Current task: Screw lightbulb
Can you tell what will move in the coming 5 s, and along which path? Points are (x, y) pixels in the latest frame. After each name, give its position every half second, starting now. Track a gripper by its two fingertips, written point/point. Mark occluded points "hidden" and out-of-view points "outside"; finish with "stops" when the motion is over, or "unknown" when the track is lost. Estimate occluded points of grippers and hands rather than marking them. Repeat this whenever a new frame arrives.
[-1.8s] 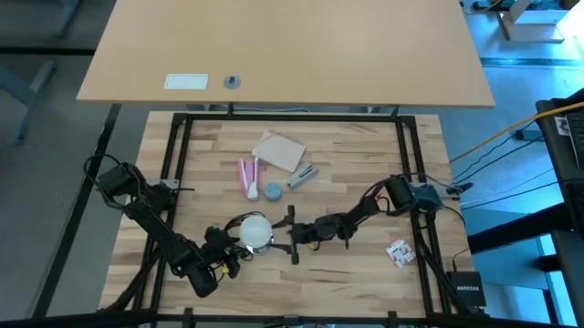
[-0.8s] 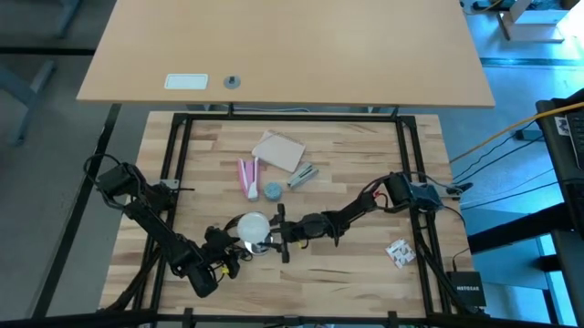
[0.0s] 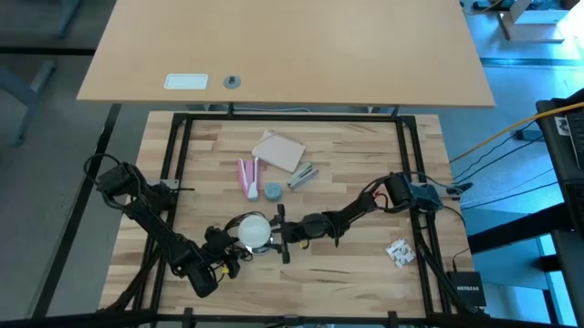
robot's left gripper: (241, 240)/(248, 249) (241, 239)/(249, 247) (242, 238)/(250, 246) (242, 238)/(250, 246) (242, 238)/(250, 246) (238, 236)/(247, 243) (240, 227)/(248, 234) (238, 230)/(247, 238) stops

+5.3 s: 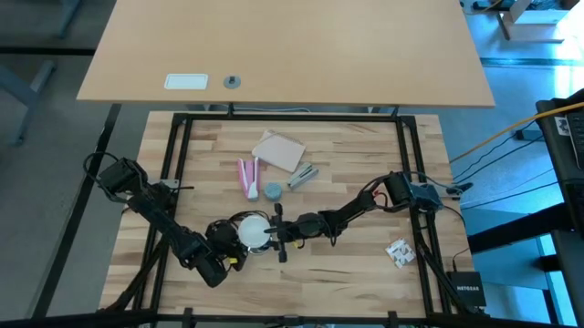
robot's left gripper: (240, 237)/(248, 245) (239, 233)/(247, 241) (226, 221)/(234, 230) (221, 212)/(225, 222) (227, 213)/(229, 220) (231, 218)/(233, 222) (234, 221)/(237, 226) (243, 232)/(247, 239) (242, 234)/(247, 243) (243, 227)/(249, 236) (241, 221)/(247, 230)

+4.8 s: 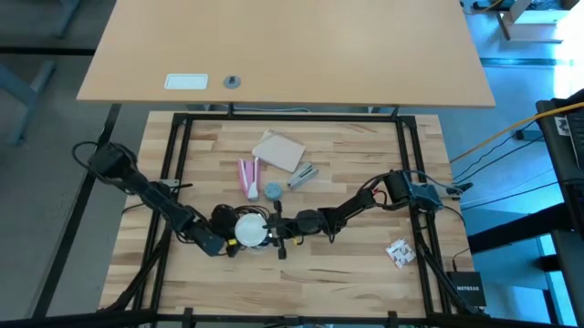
robot's left gripper: (244, 224)/(249, 234) (241, 220)/(246, 229) (241, 223)/(245, 234) (239, 230)/(243, 240) (245, 237)/(249, 247) (243, 230)/(248, 241) (246, 219)/(251, 230) (244, 227)/(248, 238) (242, 235)/(246, 245) (245, 233)/(250, 243) (243, 224)/(248, 233)

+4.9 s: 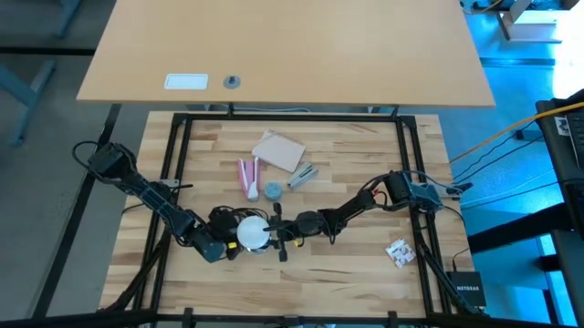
robot's left gripper: (242, 226)/(248, 236) (241, 218)/(248, 228) (243, 220)/(249, 229) (242, 225)/(248, 234) (240, 235)/(246, 244) (244, 238)/(249, 247) (242, 228)/(248, 237) (237, 214)/(244, 223) (243, 211)/(249, 220) (244, 217)/(251, 227) (242, 222)/(248, 231)

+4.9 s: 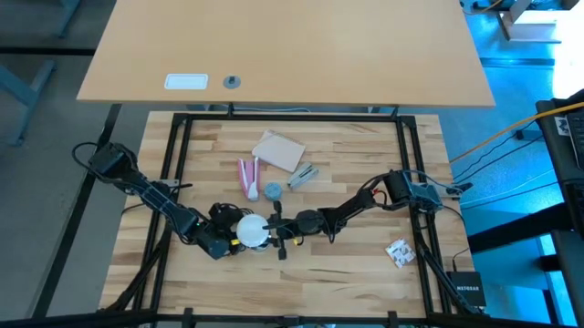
black power cord: (233, 231) (229, 236) (226, 240) (227, 239) (227, 237) (227, 238) (225, 241) (225, 246) stops
robot's left gripper: (242, 221)/(249, 230) (239, 224)/(246, 234) (239, 236)/(245, 245) (240, 226)/(247, 235) (246, 214)/(253, 223) (246, 221)/(252, 229) (242, 229)/(248, 238) (242, 241)/(248, 250) (243, 238)/(249, 247) (235, 221)/(241, 230) (232, 225)/(238, 235)

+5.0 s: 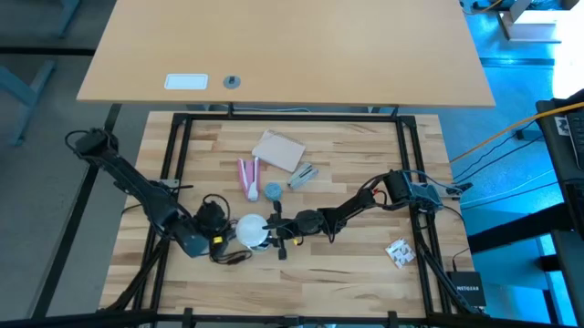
black power cord: (227, 247) (227, 250) (226, 252) (226, 253) (226, 255) (228, 261) (233, 271) (244, 275) stops
robot's left gripper: (232, 225)/(238, 235) (233, 222)/(238, 231) (240, 210)/(246, 220) (248, 220)/(253, 230) (247, 220)/(253, 229) (245, 229)/(250, 238) (243, 238)/(248, 247) (244, 235)/(249, 244) (242, 219)/(249, 227) stops

